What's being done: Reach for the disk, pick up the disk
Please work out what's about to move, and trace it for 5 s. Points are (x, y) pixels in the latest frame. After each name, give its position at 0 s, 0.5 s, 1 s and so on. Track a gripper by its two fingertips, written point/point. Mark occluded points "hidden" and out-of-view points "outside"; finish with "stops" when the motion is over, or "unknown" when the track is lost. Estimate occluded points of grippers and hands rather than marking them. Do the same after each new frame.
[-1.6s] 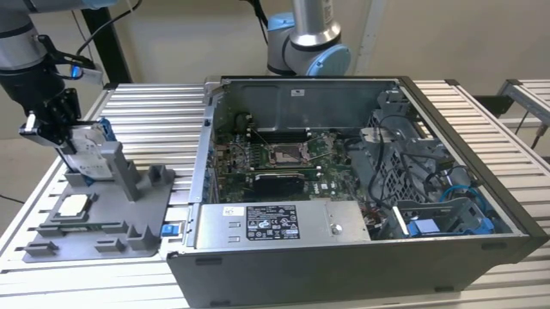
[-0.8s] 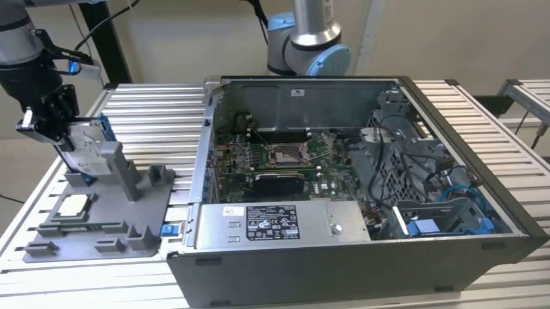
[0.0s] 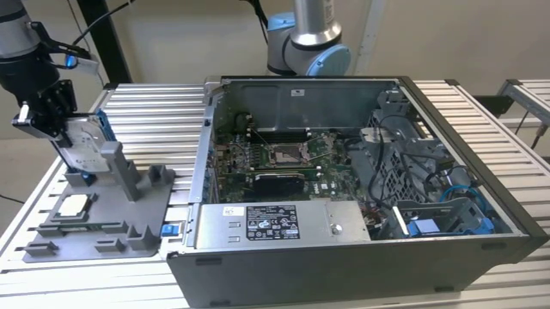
hard disk in blue caddy: (87, 144) (86, 142) (84, 141) (83, 139) (82, 137) (81, 134) (80, 132) (78, 129) (76, 126) (74, 123) (72, 119)
gripper: (69, 142)/(69, 142) (68, 140)/(68, 140) (67, 138)/(67, 138) (66, 136)/(66, 136) (64, 134)/(64, 134) (63, 132)/(63, 132) (61, 129)/(61, 129) (59, 126)/(59, 126) (57, 123)/(57, 123) (55, 119)/(55, 119) (53, 116)/(53, 116)

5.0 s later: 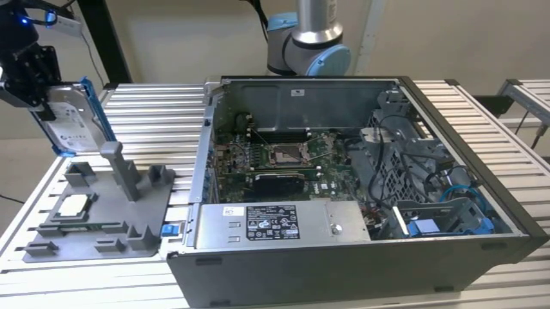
hard disk in blue caddy: (72, 119) (70, 116) (68, 112) (66, 108) (64, 104) (62, 100) (59, 95) (56, 89) (54, 84) (51, 79) (49, 73)
gripper: (53, 116)/(53, 116) (51, 113)/(51, 113) (48, 109)/(48, 109) (46, 106)/(46, 106) (44, 102)/(44, 102) (42, 98)/(42, 98) (38, 93)/(38, 93) (35, 88)/(35, 88) (32, 82)/(32, 82) (27, 75)/(27, 75) (24, 70)/(24, 70)

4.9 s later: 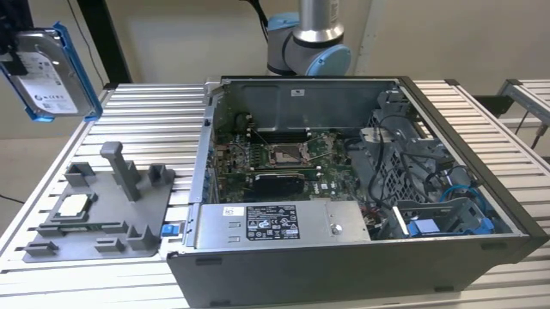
hard disk in blue caddy: (49, 74) (47, 69) (44, 64) (41, 59) (40, 53) (38, 50) (35, 43) (34, 41) (34, 41) (38, 41) (43, 41)
gripper: (25, 71)/(25, 71) (22, 66)/(22, 66) (18, 61)/(18, 61) (15, 56)/(15, 56) (12, 51)/(12, 51) (9, 46)/(9, 46) (5, 40)/(5, 40) stops

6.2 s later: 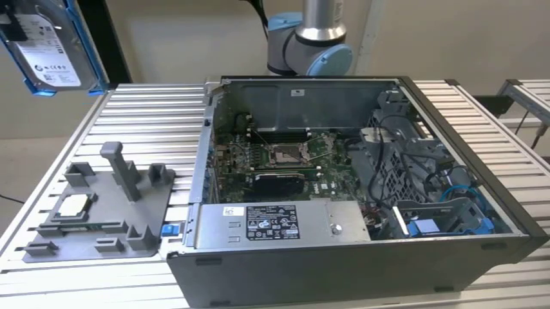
hard disk in blue caddy: (52, 40) (55, 40) (58, 40) (61, 40) (63, 40) (66, 40) (69, 40) (72, 40) (76, 40) (82, 40) (88, 40)
gripper: (24, 38)/(24, 38) (27, 38)/(27, 38) (30, 38)/(30, 38) (34, 38)/(34, 38) (36, 38)/(36, 38) (40, 38)/(40, 38) (42, 38)/(42, 38) (45, 38)/(45, 38) (49, 37)/(49, 37) (54, 37)/(54, 37) (63, 37)/(63, 37)

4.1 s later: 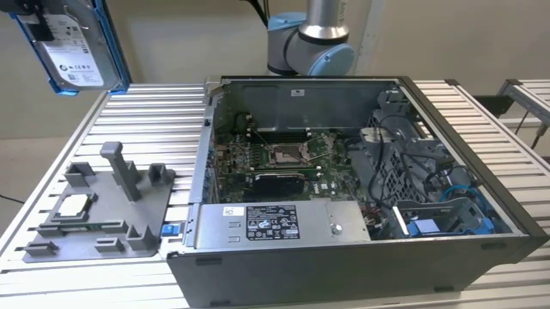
hard disk in blue caddy: (77, 40) (83, 40) (89, 40) (95, 40) (102, 39) (107, 39) (112, 39) (118, 39) (124, 39) (129, 39) (136, 39)
gripper: (50, 38)/(50, 38) (56, 37)/(56, 37) (65, 37)/(65, 37) (72, 37)/(72, 37) (78, 37)/(78, 37) (83, 37)/(83, 37) (89, 37)/(89, 37) (95, 37)/(95, 37) (100, 37)/(100, 37) (106, 37)/(106, 37) (113, 37)/(113, 37)

